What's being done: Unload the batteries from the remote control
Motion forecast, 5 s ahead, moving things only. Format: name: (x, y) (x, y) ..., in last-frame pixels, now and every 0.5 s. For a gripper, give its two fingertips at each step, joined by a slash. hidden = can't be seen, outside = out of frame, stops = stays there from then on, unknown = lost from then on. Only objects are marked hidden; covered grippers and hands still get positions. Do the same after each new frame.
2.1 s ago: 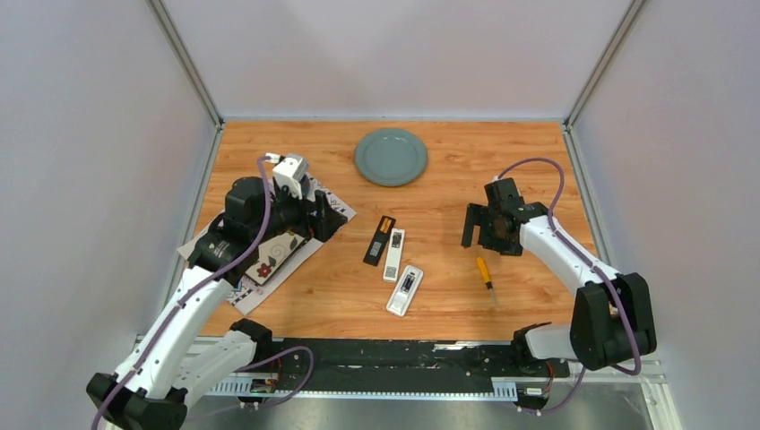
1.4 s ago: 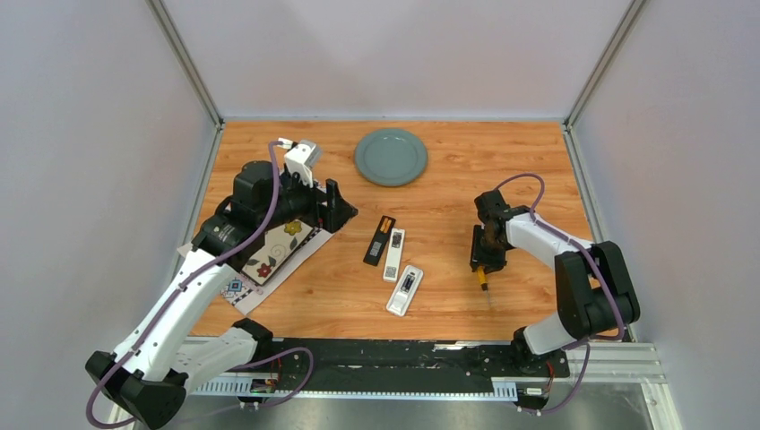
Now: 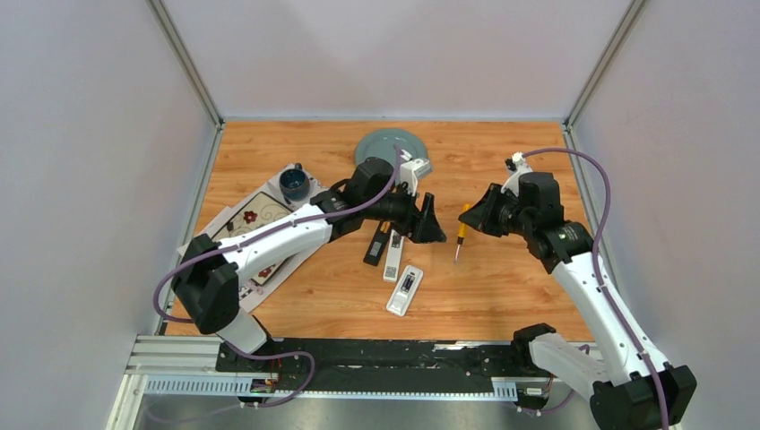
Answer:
yellow-handled screwdriver: (461, 233) (452, 226) (441, 221) (429, 216) (410, 213) (397, 215) stops
robot's left gripper: (430, 227)/(446, 238) (452, 234)/(462, 244) (461, 241)/(461, 241) (435, 239)/(435, 239) (397, 233)/(397, 233) (397, 236)/(397, 236) (395, 236)/(395, 236) (379, 220)/(393, 236) (401, 227)/(407, 238) (405, 232)/(405, 233) (404, 233)/(405, 235)
robot's right gripper: (463, 218)/(465, 218) (460, 211)/(462, 211) (462, 205)/(464, 205) (449, 203)/(471, 207) (422, 204)/(439, 207) (401, 203)/(410, 201) (396, 200)/(397, 200) (399, 205)/(400, 205) (399, 210)/(399, 209) (398, 216)/(409, 204) (396, 209)/(403, 203)

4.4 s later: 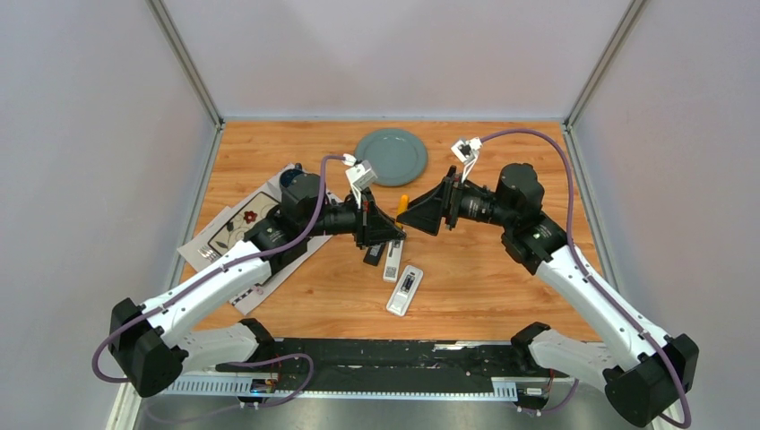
yellow-handled screwdriver: (400, 220) (399, 220) (399, 220) (411, 230) (443, 236) (448, 239) (449, 240) (449, 242) (457, 247) stops
wide white remote control: (405, 290) (405, 290) (405, 290) (405, 290) (405, 290) (405, 290) (405, 290) (405, 290) (431, 282) (427, 291) (425, 292)
robot's left gripper: (405, 232)/(405, 233) (404, 233)/(405, 235) (404, 232)/(405, 234) (382, 235)/(397, 251) (370, 272)/(393, 285) (387, 279)/(409, 295) (390, 290)/(411, 306) (390, 293)/(404, 305) (412, 285)/(423, 299) (403, 290)/(417, 310) (399, 293)/(412, 312)
robot's right gripper: (398, 216)/(408, 205) (397, 210)/(404, 203) (396, 204)/(397, 203) (413, 206)/(415, 205) (450, 217)/(453, 218) (451, 221)/(454, 221) (452, 221)/(455, 222) (452, 223)/(455, 224) (460, 228)/(462, 229) stops

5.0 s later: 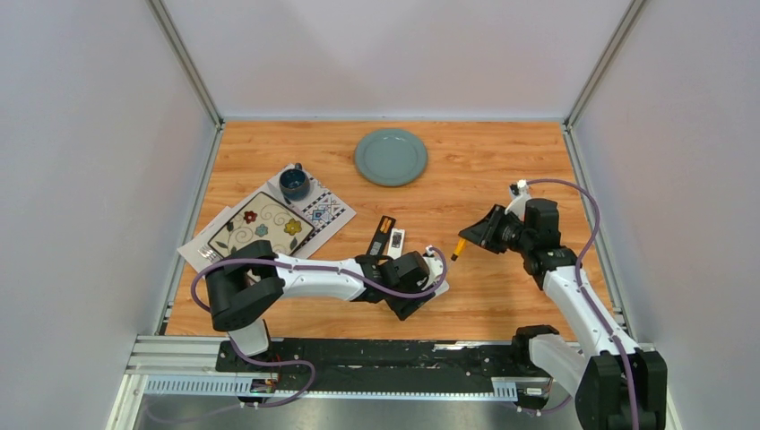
yellow-handled screwdriver: (457, 252) (452, 259) (450, 260) (447, 261) (446, 261) stops
robot's right gripper: (461, 233)/(463, 234) (456, 240)/(458, 241) (449, 240)/(452, 240) (449, 245)/(452, 245) (447, 246)/(450, 246) (444, 248)/(447, 248) stops

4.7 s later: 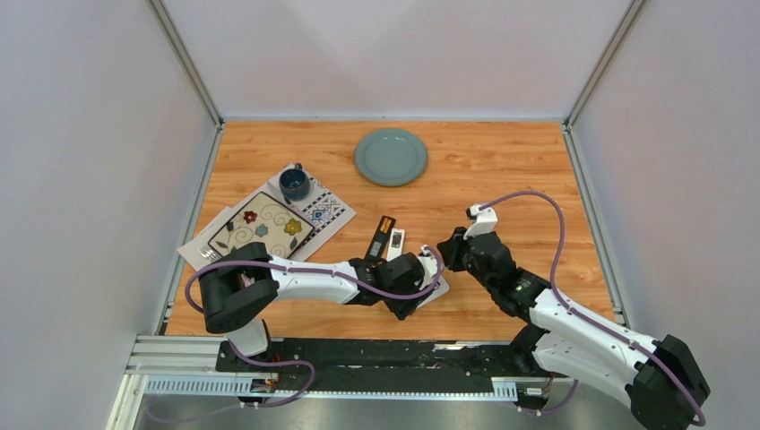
yellow-handled screwdriver: (442, 261) (439, 265) (441, 265) (442, 264) (442, 263) (442, 261) (442, 260) (446, 259) (460, 257) (467, 256) (469, 256)
slim white remote control: (393, 254) (393, 254) (393, 254) (393, 254) (393, 254) (393, 254) (393, 254) (395, 251) (401, 245) stops
robot's left gripper: (402, 297)/(413, 311) (401, 297)/(412, 312) (401, 297)/(412, 311) (400, 298)/(411, 312) (399, 297)/(410, 311) (398, 297)/(409, 311) (383, 288)/(400, 307) (380, 279)/(398, 296) (404, 267)/(421, 281) (422, 258)/(440, 274) (414, 285)/(432, 298)
robot's right gripper: (439, 246)/(443, 246) (434, 253)/(437, 253) (441, 252)/(444, 252) (444, 248)/(447, 249) (444, 246)/(447, 246) (444, 244)/(448, 244) (446, 238)/(449, 238) (450, 239)/(453, 239) (472, 233)/(475, 233) (473, 238)/(476, 239) (475, 238)/(479, 239)

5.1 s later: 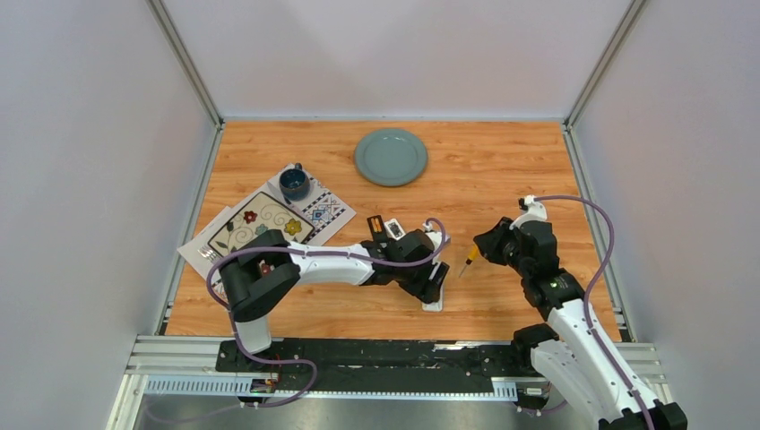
wide white remote control: (432, 286) (444, 286) stops
robot's left gripper: (420, 285)/(439, 298) (436, 276)/(453, 292) (418, 284)/(432, 303) (415, 284)/(428, 301) (414, 278)/(429, 299) (421, 278)/(433, 300) (420, 284)/(430, 303) (423, 285)/(433, 304) stops

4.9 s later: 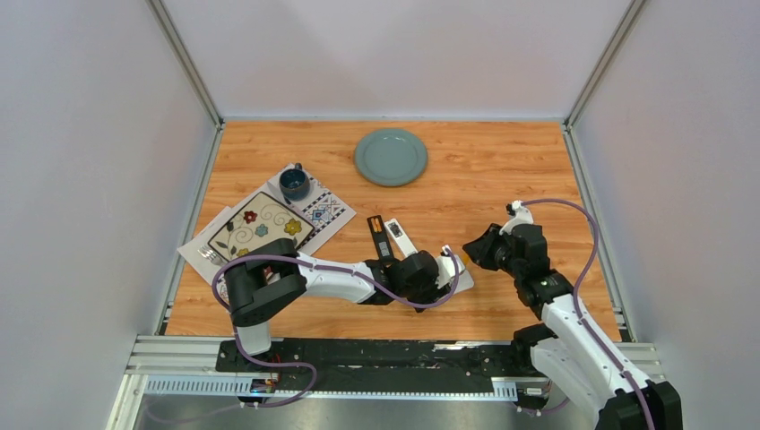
robot's left gripper: (426, 287)/(434, 302) (427, 287)/(435, 303) (427, 287)/(435, 303) (427, 287)/(435, 303) (427, 287)/(436, 302) (427, 287)/(436, 302) (427, 287)/(436, 302) (420, 287)/(430, 302) (416, 289)/(427, 307) (428, 305)/(438, 323) (430, 306)/(439, 321)

